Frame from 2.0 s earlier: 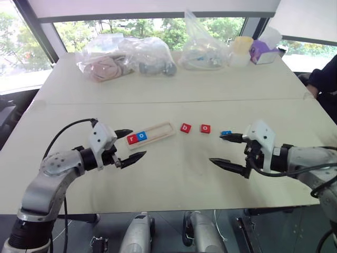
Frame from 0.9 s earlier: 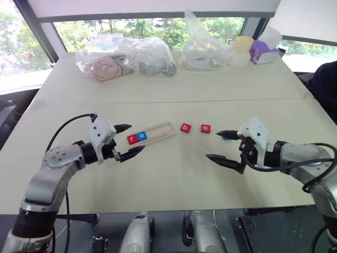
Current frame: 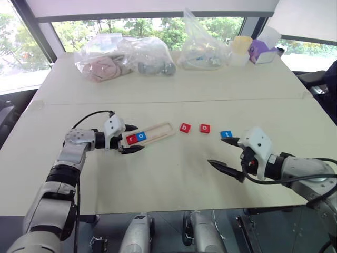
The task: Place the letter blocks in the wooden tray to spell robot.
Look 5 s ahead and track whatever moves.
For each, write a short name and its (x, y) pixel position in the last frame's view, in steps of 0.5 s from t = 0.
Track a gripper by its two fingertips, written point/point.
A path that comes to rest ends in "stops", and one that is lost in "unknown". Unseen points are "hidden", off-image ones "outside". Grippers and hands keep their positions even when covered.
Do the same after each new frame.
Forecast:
wooden tray: (150, 136) (150, 136) (160, 147) (172, 160) (178, 162) (178, 162) (177, 162) (174, 163) stops
red letter r block: (132, 139) (131, 139) (140, 148) (152, 159) (158, 160) (158, 160) (157, 161) (155, 161) stops
blue letter o block: (142, 136) (141, 136) (151, 146) (163, 158) (170, 160) (170, 160) (169, 160) (167, 161) stops
red letter b block: (185, 128) (185, 128) (187, 128) (189, 129) (189, 129) (189, 129) (187, 129) (185, 128) (183, 128) (189, 133) (211, 147)
left gripper: (138, 128)/(145, 147) (138, 130)/(144, 149) (148, 139)/(151, 158) (159, 151)/(160, 170) (165, 151)/(166, 172) (165, 150)/(166, 173) (161, 146)/(163, 171) (152, 138)/(157, 164) (145, 134)/(153, 159) (147, 132)/(154, 158) (152, 133)/(158, 159)
right gripper: (220, 139)/(207, 160) (221, 139)/(207, 160) (221, 138)/(208, 160) (222, 138)/(208, 159) (222, 137)/(208, 159) (217, 136)/(203, 157) (201, 131)/(189, 150) (192, 126)/(182, 143) (185, 124)/(176, 137) (189, 127)/(184, 137) (208, 141)/(207, 153)

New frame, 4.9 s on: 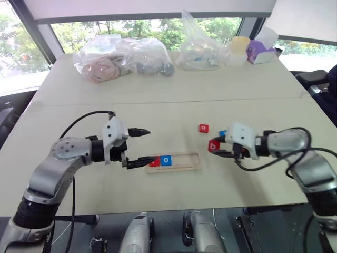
red letter b block: (214, 147) (199, 151) (185, 158) (178, 159) stops
left gripper: (151, 132)/(157, 158) (153, 135)/(160, 161) (149, 138)/(156, 163) (148, 139)/(156, 165) (148, 137)/(155, 163) (149, 133)/(157, 160) (150, 130)/(158, 157) stops
right gripper: (211, 140)/(210, 152) (195, 144)/(196, 157) (181, 151)/(182, 164) (175, 153)/(176, 165) (173, 153)/(174, 165) (171, 149)/(173, 167) (171, 142)/(174, 167) (175, 143)/(177, 168) (175, 143)/(176, 168) (179, 140)/(181, 164) (180, 142)/(183, 167)

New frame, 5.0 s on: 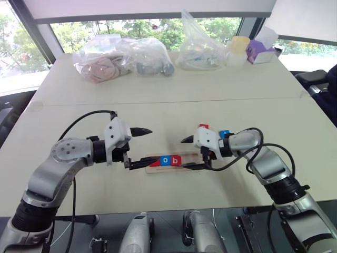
red letter r block: (154, 161) (154, 161) (154, 161) (152, 161) (151, 161) (150, 161) (150, 161) (150, 161) (150, 161) (148, 162) (146, 162)
blue letter o block: (165, 161) (165, 161) (165, 160) (163, 160) (162, 160) (161, 161) (161, 161) (161, 161) (161, 161) (159, 161) (157, 161)
red letter b block: (176, 160) (176, 160) (176, 159) (174, 160) (172, 160) (171, 160) (171, 160) (171, 160) (171, 160) (169, 160) (167, 160)
left gripper: (153, 132)/(160, 158) (153, 131)/(160, 158) (154, 131)/(161, 157) (154, 130)/(162, 157) (154, 130)/(163, 155) (157, 130)/(165, 156) (157, 129)/(166, 155) (158, 129)/(166, 154) stops
right gripper: (180, 142)/(183, 167) (179, 141)/(180, 166) (183, 137)/(184, 161) (181, 137)/(182, 161) (181, 137)/(180, 160) (205, 110)/(200, 130) (206, 117)/(200, 134) (204, 116)/(196, 131) (210, 115)/(194, 123) (209, 121)/(190, 125) (204, 124)/(192, 127)

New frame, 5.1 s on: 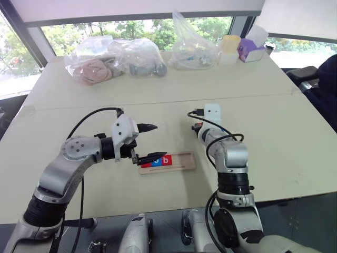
red letter r block: (146, 162) (147, 162) (147, 162) (149, 162) (149, 162) (151, 161) (151, 161) (151, 161) (151, 161) (151, 161) (153, 158)
red letter b block: (166, 160) (168, 160) (168, 160) (170, 161) (170, 161) (172, 160) stops
red letter o block: (199, 126) (209, 138) (221, 158) (221, 160) (221, 160) (223, 160) (214, 158) (191, 154) (187, 156) (184, 158) (184, 160)
right gripper: (203, 124)/(192, 127) (214, 135)/(202, 137) (225, 154)/(214, 157) (233, 138)/(220, 159) (227, 141)/(227, 165) (222, 145)/(223, 166) (215, 152)/(216, 163) (191, 148)/(193, 160) (188, 150)/(189, 162) (184, 152)/(186, 164) (184, 148)/(186, 167)

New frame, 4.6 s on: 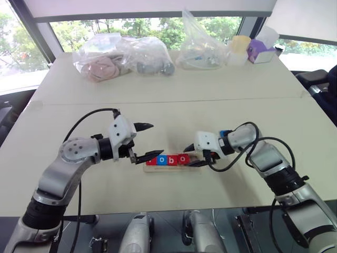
red letter r block: (151, 160) (153, 157) (155, 154) stops
right gripper: (183, 151)/(185, 166) (184, 147)/(186, 167) (185, 144)/(187, 169) (190, 137)/(191, 163) (195, 132)/(194, 157) (192, 131)/(191, 155) (187, 132)/(186, 158) (185, 133)/(184, 159) (187, 132)/(185, 157) (197, 126)/(194, 151) (199, 138)/(193, 163)

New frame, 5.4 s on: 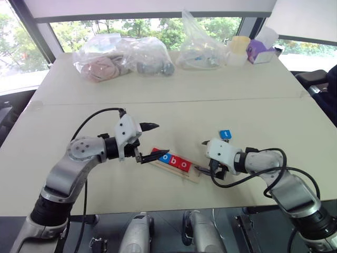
red letter o block: (185, 166) (184, 164) (186, 159) stops
blue letter t block: (225, 134) (225, 134) (225, 134) (225, 134) (225, 134) (225, 134) (224, 134) (223, 134) (234, 155) (237, 162) (232, 162)
left gripper: (160, 125)/(170, 150) (159, 125)/(170, 150) (159, 124)/(170, 149) (159, 124)/(170, 149) (160, 124)/(171, 148) (161, 123)/(172, 148) (161, 123)/(172, 148) (161, 123)/(173, 147) (169, 123)/(179, 148) (174, 123)/(183, 148) (172, 122)/(182, 147)
right gripper: (201, 143)/(194, 167) (199, 139)/(193, 163) (199, 133)/(192, 155) (199, 131)/(193, 154) (215, 126)/(203, 145) (233, 116)/(212, 125) (234, 124)/(213, 131) (229, 131)/(217, 133) (240, 152)/(228, 155) (245, 154)/(232, 160) (248, 146)/(231, 160)

